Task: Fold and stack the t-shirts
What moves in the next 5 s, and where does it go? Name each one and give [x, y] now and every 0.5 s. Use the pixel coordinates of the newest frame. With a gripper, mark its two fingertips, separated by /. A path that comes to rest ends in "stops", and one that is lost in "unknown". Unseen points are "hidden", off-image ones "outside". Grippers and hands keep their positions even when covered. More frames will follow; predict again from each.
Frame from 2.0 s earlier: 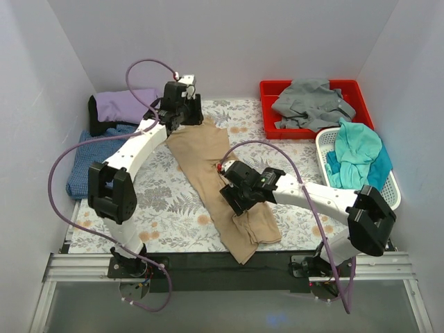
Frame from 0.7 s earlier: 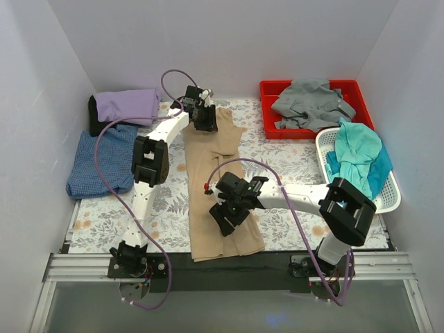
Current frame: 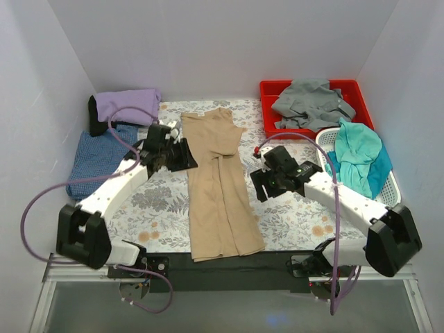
tan t-shirt: [218, 185] [218, 185] [218, 185] [218, 185] [218, 184] [218, 183] [217, 178] [216, 170] [215, 162] [214, 157] [214, 157]
robot's left gripper: [196, 166]/[199, 162] [194, 215]/[197, 210] [187, 238]/[190, 233] [191, 250]/[193, 245] [192, 252]/[195, 248] [202, 252]/[202, 252] [202, 237]/[202, 237] [200, 213]/[200, 213] [195, 176]/[195, 176] [189, 165]/[194, 157] [195, 161]/[203, 150]
robot's right gripper: [257, 197]/[273, 190] [260, 234]/[274, 229] [260, 246]/[274, 242] [252, 239]/[265, 235] [248, 242]/[259, 238] [255, 244]/[255, 244] [252, 234]/[252, 234] [243, 209]/[243, 209] [237, 174]/[237, 174] [235, 166]/[243, 163] [232, 155]/[241, 151]

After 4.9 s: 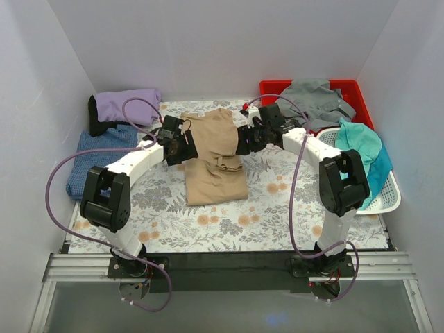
tan t-shirt: [214, 157] [214, 157] [214, 157] [213, 156] [211, 154] [210, 153] [210, 153] [210, 153] [210, 155] [213, 161] [221, 178]
robot's left gripper: [188, 164]/[196, 152] [204, 170]/[211, 160] [206, 171]/[212, 161] [199, 169]/[206, 160] [192, 166]/[201, 157] [181, 168]/[191, 152] [181, 200]/[189, 182] [189, 197]/[194, 178] [193, 191]/[194, 187] [194, 198]/[194, 198] [197, 210]/[198, 210]
robot's right gripper: [236, 153]/[245, 149] [227, 173]/[235, 169] [227, 179]/[236, 175] [230, 166]/[239, 162] [238, 160]/[248, 157] [241, 177]/[251, 174] [238, 190]/[248, 189] [231, 186]/[239, 187] [226, 188]/[229, 188] [233, 198]/[233, 198] [240, 218]/[240, 218]

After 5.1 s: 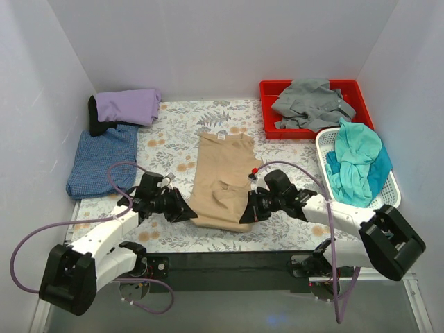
tan t-shirt: [223, 182] [224, 177] [225, 170] [227, 165] [229, 152] [231, 146] [231, 146] stops
robot's left gripper: [198, 212]/[198, 212] [202, 191]/[202, 190] [207, 169]/[207, 169] [209, 153]/[209, 153] [213, 140]/[213, 140] [213, 107]/[214, 101] [206, 120]/[207, 113] [214, 121]/[214, 114] [217, 123]/[218, 117] [220, 125]/[225, 121] [208, 124]/[215, 119]
robot's right gripper: [240, 221]/[240, 221] [236, 209]/[236, 209] [242, 183]/[242, 183] [240, 164]/[240, 164] [243, 150]/[243, 150] [243, 126]/[256, 125] [240, 120]/[253, 118] [230, 136]/[243, 133] [231, 134]/[243, 132] [232, 132]/[245, 129] [237, 125]/[251, 120]

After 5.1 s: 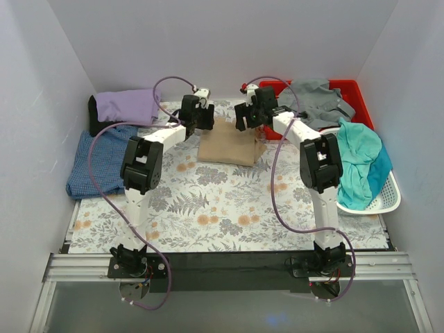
tan t-shirt: [230, 142] [230, 142] [229, 142] [228, 142] [222, 143] [222, 162] [226, 176] stops
robot's left gripper: [208, 123]/[215, 119] [197, 128]/[205, 123] [195, 138]/[202, 133] [198, 138]/[204, 133] [203, 140]/[208, 135] [193, 156]/[198, 150] [194, 161]/[199, 155] [194, 182]/[198, 175] [199, 179]/[203, 172] stops
robot's right gripper: [237, 125]/[251, 120] [248, 144]/[263, 139] [250, 151]/[266, 148] [245, 148]/[258, 147] [238, 152]/[239, 152] [243, 176]/[244, 176] [245, 177]/[259, 173] [253, 169]/[269, 165] [239, 175]/[251, 172] [243, 177]/[259, 174] [240, 162]/[255, 157]

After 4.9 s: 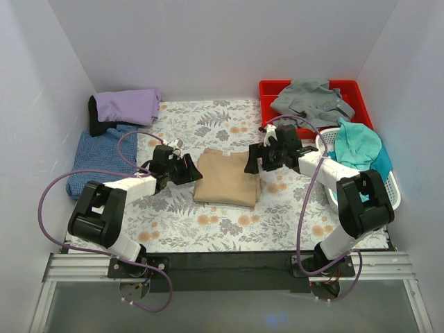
tan t-shirt: [226, 178] [227, 178] [227, 178] [229, 179] [244, 180] [258, 179] [250, 162] [216, 127] [168, 100] [137, 91] [132, 98]
robot's left gripper: [198, 180]/[203, 173] [199, 178]/[203, 171] [198, 181]/[203, 174] [198, 183]/[208, 168] [217, 184]/[225, 169] [239, 177]/[239, 177] [235, 147]/[235, 147] [203, 107]/[203, 107] [143, 80]/[143, 80] [112, 82]/[112, 82] [100, 106]/[116, 94]
robot's right gripper: [245, 170]/[261, 166] [231, 167]/[244, 164] [241, 167]/[258, 163] [252, 160]/[271, 155] [255, 168]/[275, 164] [259, 170]/[280, 166] [269, 166]/[292, 164] [266, 170]/[289, 167] [256, 170]/[277, 167] [249, 170]/[269, 167] [249, 171]/[268, 168]

